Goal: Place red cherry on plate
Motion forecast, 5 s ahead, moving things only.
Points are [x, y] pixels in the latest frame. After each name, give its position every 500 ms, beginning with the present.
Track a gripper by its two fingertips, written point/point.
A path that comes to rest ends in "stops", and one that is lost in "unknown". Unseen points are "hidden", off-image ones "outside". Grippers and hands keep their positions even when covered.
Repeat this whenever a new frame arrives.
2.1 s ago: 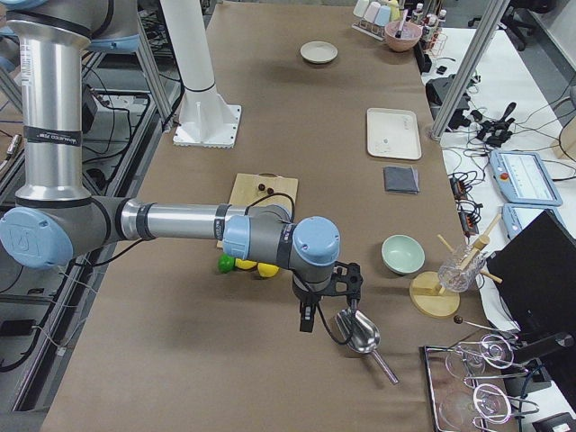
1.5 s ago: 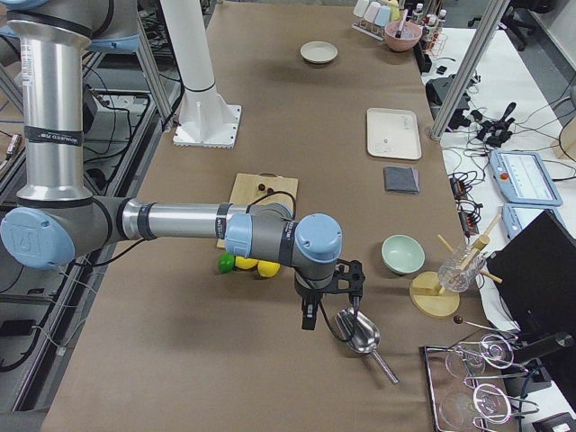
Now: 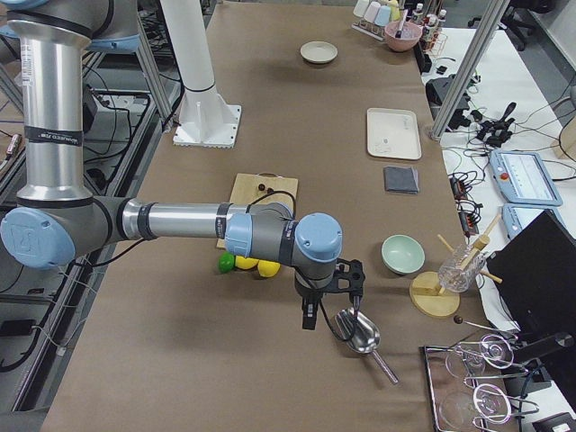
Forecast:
robot's left gripper: outside/[329, 0] outside/[329, 0] outside outside outside outside/[332, 3] [335, 17]/[334, 24] [332, 32]/[329, 39] [327, 38]/[324, 45] [324, 44]/[321, 50] [319, 50]/[319, 51]

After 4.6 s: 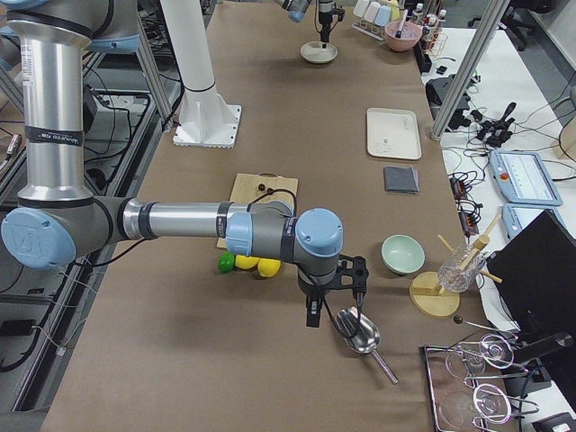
cream round plate: [319, 52] [321, 50] [323, 48] [329, 49] [340, 55] [334, 80] [316, 118] [306, 127] stops
robot's left gripper: [323, 45]/[320, 50] [319, 50]/[319, 51] [322, 45]/[321, 46] [331, 37]/[331, 37] [341, 51]/[341, 52] [328, 87]/[328, 87] [309, 111]/[309, 111] [303, 116]/[304, 117] [322, 96]/[323, 101] [339, 70]/[339, 75] [342, 60]/[342, 64]
robot's right gripper: [315, 286]/[313, 320] [315, 286]/[313, 320] [315, 286]/[313, 320] [315, 285]/[313, 320] [316, 283]/[315, 318] [317, 280]/[316, 315] [318, 277]/[317, 311] [321, 260]/[321, 293] [320, 204]/[321, 232] [307, 187]/[304, 212] [292, 180]/[286, 201]

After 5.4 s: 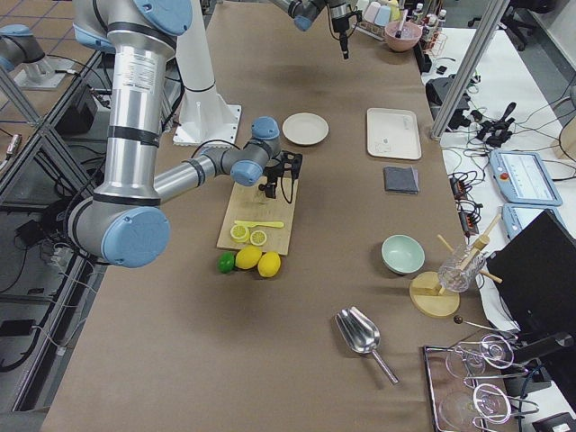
dark red cherry pair: [265, 189] [265, 189] [265, 189] [265, 189] [280, 165] [290, 148] [294, 141] [298, 134] stops
robot's left gripper: [343, 56]/[343, 61] [344, 54]/[344, 59] [344, 54]/[344, 59] [344, 54]/[344, 59] [346, 51]/[346, 55] [345, 31]/[342, 39] [340, 13]/[337, 22] [338, 5]/[334, 14] [336, 3]/[332, 12] stops
robot's right gripper: [279, 179]/[274, 199] [275, 184]/[270, 203] [271, 185]/[267, 202] [270, 193]/[269, 197] [282, 174]/[281, 179] [297, 136]/[297, 140] [301, 128]/[300, 132] [304, 125]/[303, 133] [319, 122]/[316, 137] [333, 160]/[333, 178] [320, 225]/[322, 251]

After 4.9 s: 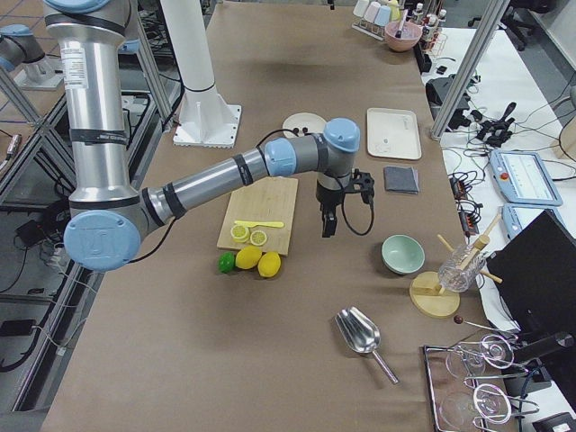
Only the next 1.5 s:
robot's left gripper: [333, 3]/[329, 12] [330, 4]/[326, 11] outside/[325, 2] outside
robot's right gripper: [324, 210]/[326, 234] [305, 267]/[308, 298] [299, 280]/[301, 312] [296, 282]/[298, 314]

